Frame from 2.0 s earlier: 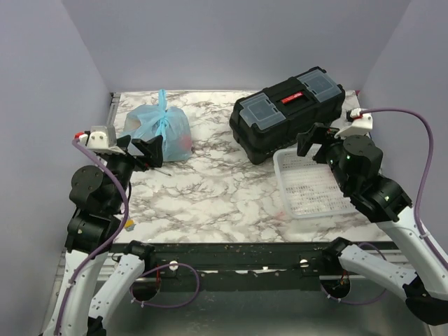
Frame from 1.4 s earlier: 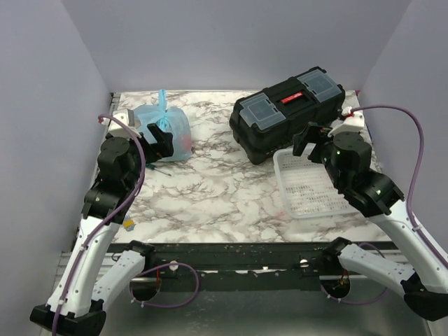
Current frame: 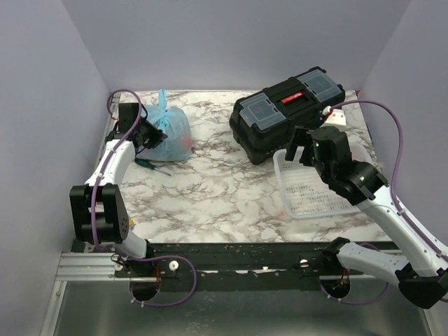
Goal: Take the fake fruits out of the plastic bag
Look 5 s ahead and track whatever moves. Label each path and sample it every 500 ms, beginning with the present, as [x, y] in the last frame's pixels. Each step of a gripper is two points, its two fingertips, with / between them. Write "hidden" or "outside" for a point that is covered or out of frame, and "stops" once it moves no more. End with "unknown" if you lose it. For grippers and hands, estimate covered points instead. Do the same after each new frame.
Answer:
light blue plastic bag of fake fruits: [160, 132] [165, 134] [195, 157] [220, 180] [218, 188] [213, 190] stops
robot's left gripper: [163, 137]/[165, 135] [177, 134]/[178, 134] [212, 147]/[212, 147] [224, 195]/[224, 195] [209, 190]/[221, 193] [210, 146]/[226, 151] [217, 161]/[231, 166] [227, 172]/[233, 175] [229, 171]/[229, 171] [224, 166]/[224, 167] [210, 157]/[211, 157]
robot's right gripper: [289, 145]/[317, 148] [285, 146]/[312, 149] [289, 146]/[315, 151] [267, 154]/[291, 153] [231, 190]/[248, 182] [232, 196]/[248, 193] [234, 189]/[248, 187] [231, 183]/[245, 181] [228, 184]/[241, 181] [231, 181]/[232, 181] [234, 186]/[234, 186]

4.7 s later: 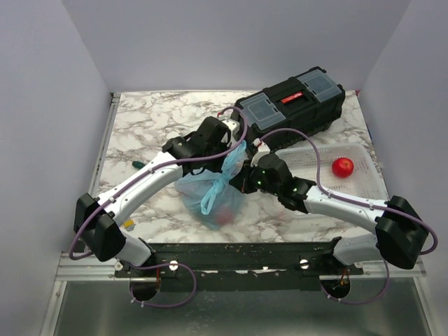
robot's left gripper: [220, 164]/[220, 164] [206, 154]/[206, 155] [202, 151]/[202, 152] [203, 152]/[203, 153] [202, 152]/[202, 152] [196, 147]/[214, 155] [211, 153]/[222, 160] [209, 152]/[209, 152] [204, 147]/[220, 155] [217, 156]/[225, 160] [208, 154]/[209, 154]
robot's right gripper: [231, 181]/[231, 181] [237, 189]/[237, 189] [232, 185]/[237, 182] [218, 177]/[225, 175] [223, 181]/[224, 180] [226, 180]/[226, 180] [225, 180]/[225, 180] [226, 182]/[227, 182] [227, 182]/[227, 182] [228, 179]/[228, 179] [229, 184]/[230, 184]

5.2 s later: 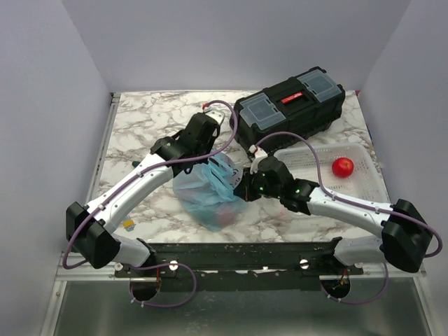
robot's left gripper: [201, 150]/[201, 150] [193, 145]/[193, 145] [193, 145]/[194, 145] [193, 145]/[194, 145] [191, 144]/[191, 144] [188, 141]/[207, 146] [217, 167]/[228, 172] [232, 172]/[244, 178] [230, 158]/[240, 178] [240, 151]/[242, 174] [232, 160]/[233, 181]
robot's right gripper: [234, 192]/[234, 192] [240, 196]/[243, 194] [225, 174]/[242, 169] [222, 156]/[241, 152] [232, 154]/[232, 154] [229, 172]/[229, 172] [238, 197]/[238, 197] [244, 210]/[244, 210] [251, 211]/[251, 211] [255, 210]/[255, 210] [259, 210]/[259, 210]

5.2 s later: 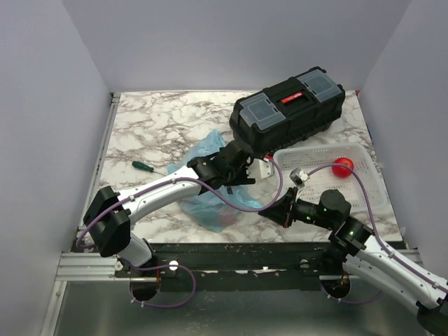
light blue plastic bag of fake fruits: [212, 184] [210, 183] [208, 183] [206, 182] [206, 171] [197, 163] [198, 161] stops
robot's left gripper: [232, 153]/[235, 172] [235, 149]/[235, 150] [219, 125]/[220, 125] [170, 106]/[170, 106] [116, 118]/[116, 118] [142, 107]/[142, 107] [134, 106]/[135, 106] [156, 156]/[157, 156] [162, 159]/[163, 159] [159, 157]/[164, 157] [153, 140]/[180, 147]
robot's right gripper: [259, 211]/[259, 211] [257, 211]/[258, 211] [264, 194]/[264, 194] [265, 156]/[265, 156] [282, 126]/[282, 126] [252, 108]/[252, 108] [244, 88]/[244, 88] [248, 119]/[251, 118] [241, 141]/[261, 140] [213, 141]/[228, 155] [204, 141]/[219, 159]

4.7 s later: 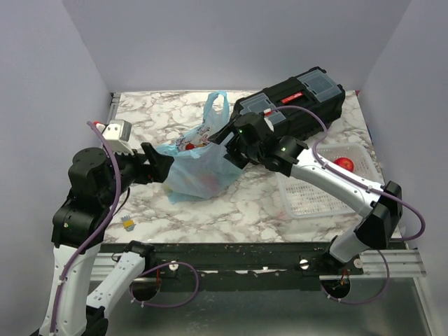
light blue plastic bag of fake fruits: [201, 158] [200, 159] [197, 163] [196, 166] [199, 170] [200, 172] [200, 173] [201, 174] [202, 172] [200, 173] [197, 176]
robot's left gripper: [148, 155]/[172, 156] [161, 143]/[186, 151] [155, 151]/[155, 151] [148, 165]/[148, 164] [162, 188]/[162, 188] [135, 191]/[151, 182] [149, 145]/[176, 142] [171, 145]/[196, 153] [190, 133]/[194, 135] [191, 123]/[192, 123] [195, 140]/[195, 140]
robot's right gripper: [210, 139]/[225, 156] [204, 145]/[219, 162] [210, 160]/[214, 163] [221, 169]/[221, 169] [217, 187]/[217, 187] [216, 193]/[216, 193] [215, 195]/[215, 195] [217, 194]/[217, 194] [218, 193]/[218, 193] [227, 193]/[228, 193] [215, 193]/[230, 187]

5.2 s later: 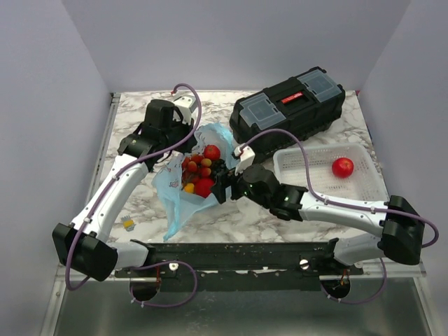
robot's left gripper: [196, 141]/[196, 141] [194, 141]/[195, 142] [181, 145]/[199, 151] [155, 150]/[183, 154] [171, 153]/[172, 153] [162, 129]/[163, 129] [157, 135]/[178, 137] [158, 156]/[183, 155] [172, 147]/[172, 147] [181, 128]/[181, 128] [184, 133]/[184, 134]
robot's right gripper: [211, 186]/[231, 176] [217, 165]/[243, 159] [234, 171]/[239, 170] [236, 170]/[236, 170] [238, 172]/[238, 172] [232, 171]/[233, 171] [238, 167]/[238, 167] [239, 168]/[239, 168] [243, 169]/[243, 168] [237, 177]/[256, 173] [238, 196]/[256, 181]

